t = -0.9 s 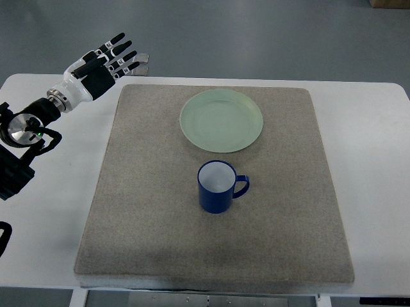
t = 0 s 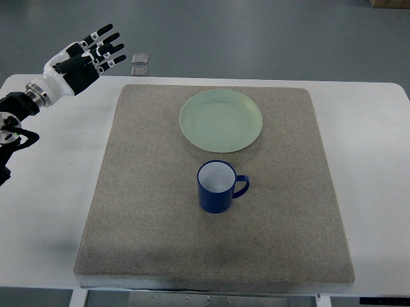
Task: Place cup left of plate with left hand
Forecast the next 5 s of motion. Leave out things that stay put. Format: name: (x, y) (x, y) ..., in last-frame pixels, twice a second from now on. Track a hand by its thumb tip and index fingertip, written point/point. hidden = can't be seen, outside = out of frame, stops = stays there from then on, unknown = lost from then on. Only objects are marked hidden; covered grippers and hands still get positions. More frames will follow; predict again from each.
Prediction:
blue mug with white interior: (219, 186) (219, 186) (219, 186) (219, 186) (219, 186) (219, 186) (219, 187) (218, 188) (213, 168) (177, 116) (138, 98)
black and white robot hand: (113, 46)/(112, 25) (134, 106)/(141, 70) (155, 156)/(168, 110) (183, 186)/(200, 137) (204, 201)/(225, 151) (212, 204)/(233, 153) (214, 204)/(235, 162) (214, 202)/(234, 165) (210, 179)/(228, 144) (177, 125)/(188, 89) (143, 100)/(142, 69)

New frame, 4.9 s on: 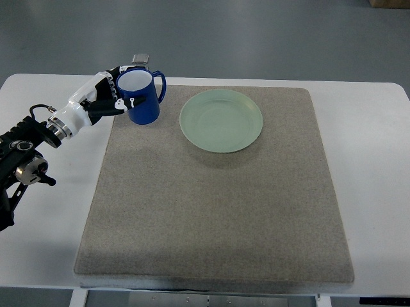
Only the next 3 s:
blue mug with white interior: (140, 96) (128, 104) (131, 110) stops
black and white robot hand: (145, 98)/(145, 67) (135, 104)/(131, 77) (135, 109)/(127, 76) (115, 76)/(108, 50) (95, 43)/(90, 24) (92, 30)/(98, 20) (92, 21)/(100, 13)

